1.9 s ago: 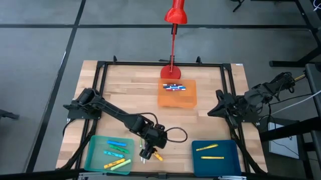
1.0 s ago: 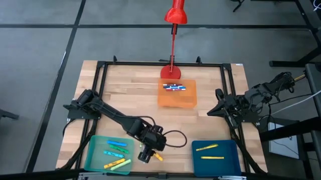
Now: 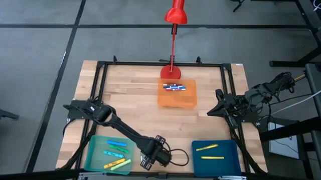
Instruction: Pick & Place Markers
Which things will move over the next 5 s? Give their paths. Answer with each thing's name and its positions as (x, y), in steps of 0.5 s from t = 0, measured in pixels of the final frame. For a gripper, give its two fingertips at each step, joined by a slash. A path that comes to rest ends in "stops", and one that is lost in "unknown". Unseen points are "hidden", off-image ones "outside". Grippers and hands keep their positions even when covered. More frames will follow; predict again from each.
robot's left gripper: (157, 151)/(154, 157) (157, 150)/(154, 156) (156, 153)/(154, 155) (156, 152)/(155, 154) (160, 145)/(159, 147) (150, 150)/(149, 152) (142, 154)/(141, 156) (140, 149)/(139, 151) (129, 144)/(128, 146) (116, 152)/(116, 154) (112, 153)/(111, 155)

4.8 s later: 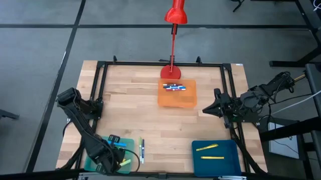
robot's left gripper: (113, 155)/(112, 157) (113, 153)/(112, 155) (112, 152)/(111, 156) (109, 156)/(108, 160) (121, 153)/(119, 157) (142, 144)/(141, 148) (156, 145)/(154, 149) (160, 138)/(157, 142) (158, 137)/(156, 141) (154, 138)/(153, 142) (146, 145)/(146, 147)

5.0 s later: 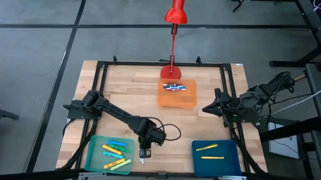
light green and white marker: (141, 149) hidden hidden hidden hidden hidden hidden (153, 152) (162, 156) (170, 159) (172, 161)
purple and white marker: (143, 151) (143, 151) (143, 151) (143, 151) (143, 151) (143, 151) (145, 151) (157, 155) (168, 160) (175, 163) (175, 163)
robot's left gripper: (146, 145)/(146, 147) (140, 150)/(140, 150) (138, 149)/(138, 149) (139, 148)/(139, 148) (138, 147)/(138, 147) (137, 148)/(137, 148) (140, 148)/(140, 148) (144, 145)/(144, 145) (156, 145)/(156, 146) (173, 147)/(173, 147) (175, 147)/(175, 149)

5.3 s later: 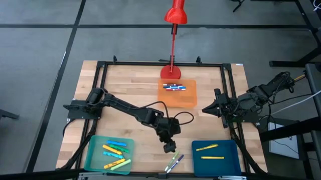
robot's left gripper: (173, 147)/(175, 152) (176, 148)/(177, 153) (169, 160)/(169, 165) (158, 131)/(158, 138) (152, 128)/(152, 134) (146, 123)/(147, 129) (139, 113)/(140, 119) (138, 112)/(139, 118) (134, 115)/(135, 121) stops
robot's right gripper: (202, 112)/(202, 111) (203, 113)/(203, 112) (203, 116)/(203, 115) (199, 119)/(199, 118) (192, 128)/(191, 127) (188, 134)/(188, 133) (184, 140)/(183, 140) (180, 145)/(179, 144) (179, 150)/(176, 144) (179, 152)/(174, 144) (179, 153)/(174, 147)

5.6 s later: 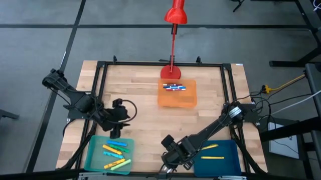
robot's left gripper: (131, 118)/(130, 124) (122, 119)/(122, 119) (110, 105)/(110, 105) stops
robot's right gripper: (177, 157)/(171, 151) (175, 156)/(170, 150) (175, 158)/(171, 152) (175, 160)/(170, 154) (175, 158)/(171, 152) (174, 157)/(170, 151) (173, 155)/(172, 154) (173, 156)/(172, 155) (172, 155)/(172, 154) (172, 154)/(171, 153) (168, 155)/(167, 153)

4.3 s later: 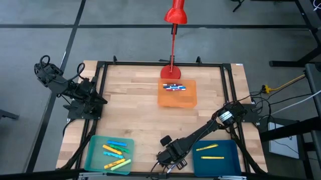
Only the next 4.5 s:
light green and white marker: hidden hidden hidden hidden hidden hidden (157, 89) (155, 89) (162, 84) (168, 78)
robot's right gripper: (172, 154)/(171, 153) (168, 155)/(168, 154) (167, 145)/(167, 144) (164, 122)/(164, 121) (164, 101)/(163, 100) (166, 90)/(166, 89) (161, 89)/(161, 88) (160, 90)/(160, 89) (163, 88)/(163, 87) (173, 81)/(173, 79)

